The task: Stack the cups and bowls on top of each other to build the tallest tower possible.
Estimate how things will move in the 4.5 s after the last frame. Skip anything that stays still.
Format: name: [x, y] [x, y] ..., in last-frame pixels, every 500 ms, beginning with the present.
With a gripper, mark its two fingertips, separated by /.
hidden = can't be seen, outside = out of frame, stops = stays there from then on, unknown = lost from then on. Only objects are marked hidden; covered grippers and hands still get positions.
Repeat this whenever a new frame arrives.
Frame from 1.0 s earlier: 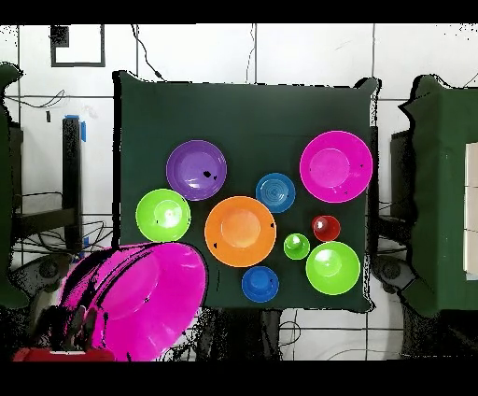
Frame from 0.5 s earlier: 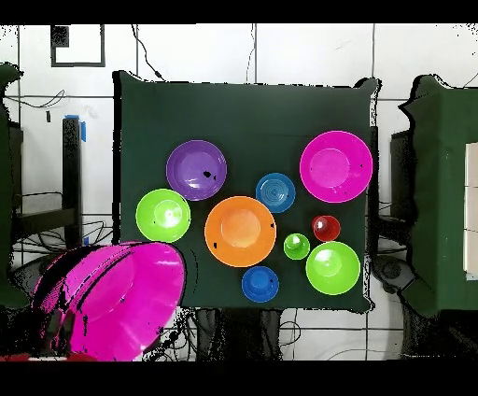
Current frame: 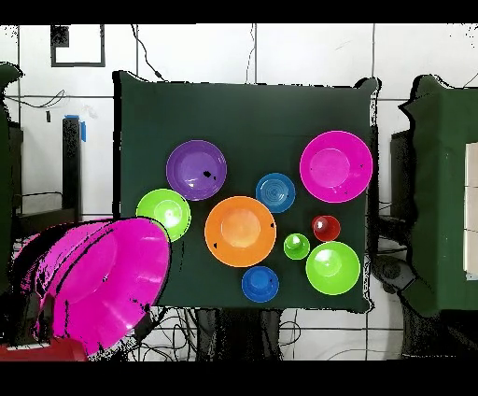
large magenta bowl: [95, 281] [89, 261] [77, 241] [65, 230] [81, 232] [108, 251] [128, 262] [134, 262] [136, 259] [152, 276]
gripper: [38, 297]/[38, 297] [30, 278]/[30, 278] [16, 265]/[16, 265] [1, 249]/[1, 249] [23, 245]/[23, 245] [67, 257]/[67, 257] [98, 257]/[98, 257] [110, 255]/[110, 255] [114, 251]/[114, 251] [122, 267]/[122, 267]

